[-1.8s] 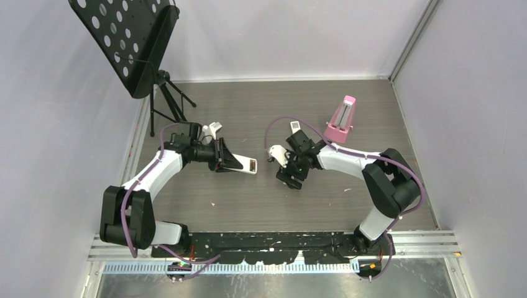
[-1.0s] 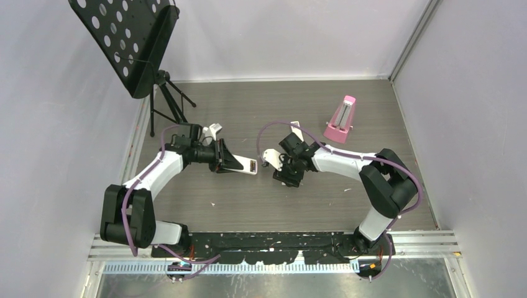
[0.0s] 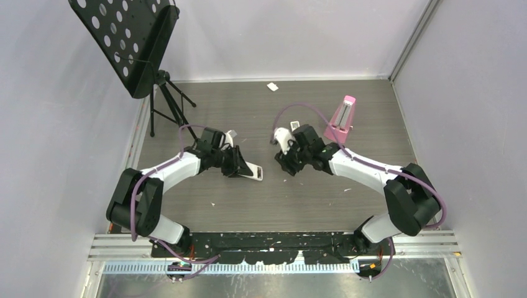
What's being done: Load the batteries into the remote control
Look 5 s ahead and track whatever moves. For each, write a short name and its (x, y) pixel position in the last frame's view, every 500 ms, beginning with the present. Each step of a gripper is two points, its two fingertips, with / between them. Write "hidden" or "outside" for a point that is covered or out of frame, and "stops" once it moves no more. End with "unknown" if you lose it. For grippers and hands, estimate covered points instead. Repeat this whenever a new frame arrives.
white remote control with battery compartment: (246, 170) (248, 167) (260, 173) (259, 177) stops
robot's left gripper: (249, 175)/(252, 174) (250, 172)/(253, 171) (261, 179)/(266, 176) (243, 182)/(262, 174) (240, 157)/(256, 152) (263, 109)/(277, 103) (267, 95)/(273, 90) (264, 88)/(269, 83) (267, 87)/(269, 83) (269, 88)/(270, 86) (271, 89)/(271, 89)
robot's right gripper: (284, 168)/(290, 158) (283, 117)/(296, 116) (282, 132)/(295, 133) (284, 135)/(297, 137) (293, 135)/(305, 138) (298, 141)/(309, 144) (298, 145)/(309, 148) (298, 148)/(308, 151) (300, 148)/(310, 151) stops

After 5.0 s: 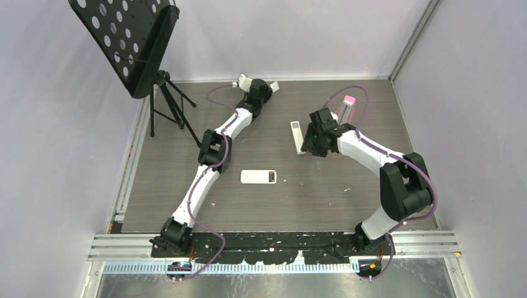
small white battery cover: (274, 86) (275, 91) (276, 119) (280, 155) (280, 156) (280, 157) (281, 157) (279, 159) (264, 169) (265, 175) (265, 175)
robot's left gripper: (271, 89)/(271, 89) (273, 93)/(273, 93) (274, 121)/(274, 121) (275, 155)/(276, 154) (245, 154)/(256, 149) (223, 166)/(242, 157) (221, 170)/(239, 161) (230, 179)/(244, 171) (241, 176)/(247, 173) stops
robot's right gripper: (303, 150)/(313, 153) (304, 150)/(313, 153) (303, 147)/(312, 150) (299, 154)/(306, 156) (274, 155)/(283, 156) (275, 155)/(281, 155) (277, 156)/(277, 156) (276, 157)/(276, 157) (261, 163)/(261, 163) (263, 170)/(263, 170) (262, 168)/(262, 168)

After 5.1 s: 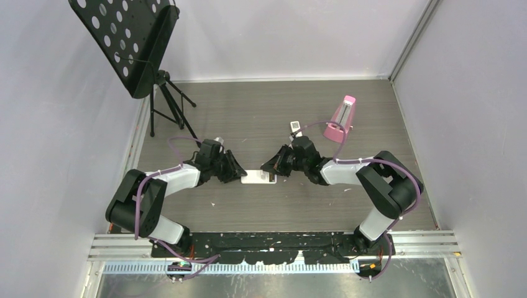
small white battery cover: (265, 175) (267, 177) (267, 176) (268, 175) (270, 175) stops
robot's right gripper: (262, 168)/(262, 168) (263, 172)/(263, 172) (264, 169)/(264, 169) (266, 170)/(266, 170) (269, 169)/(269, 169) (271, 170)/(272, 170) (274, 172)/(275, 173) (278, 173)/(279, 175) (280, 175)/(285, 180) (279, 174)/(285, 179) (274, 175)/(278, 178)

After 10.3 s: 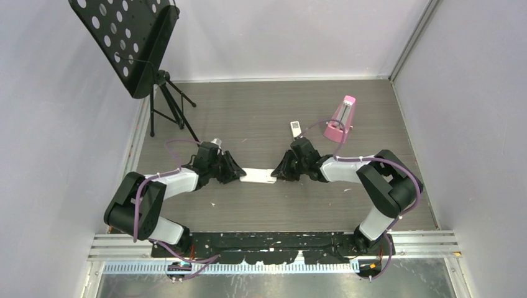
small white battery cover: (271, 176) (272, 181) (276, 184) (279, 186) (278, 186) stops
robot's right gripper: (272, 178)/(275, 179) (274, 182)/(277, 184) (274, 189)/(282, 192) (276, 186)/(288, 192) (279, 183)/(285, 186) (276, 181)/(281, 184) (275, 183)/(279, 185) stops

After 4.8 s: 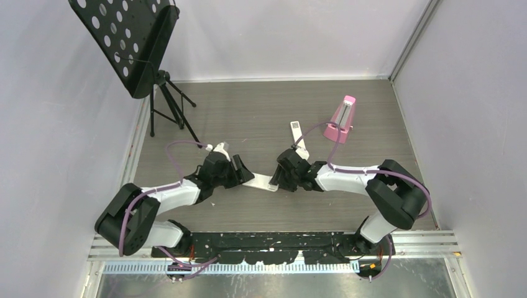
robot's left gripper: (242, 180)/(253, 176) (240, 185)/(250, 181) (240, 185)/(251, 181) (240, 186)/(251, 181) (241, 186)/(249, 182) (242, 185)/(250, 182) (242, 185)/(250, 181) (242, 184)/(252, 180) (234, 182)/(251, 175) (215, 189)/(234, 179) (217, 191)/(236, 181)
robot's right gripper: (272, 183)/(280, 187) (274, 186)/(282, 189) (274, 183)/(285, 187) (277, 183)/(281, 185) (275, 183)/(279, 185) (276, 186)/(279, 187) (276, 186)/(279, 187) (275, 185)/(279, 185) (280, 185)/(290, 187) (274, 183)/(289, 178) (265, 192)/(277, 181)

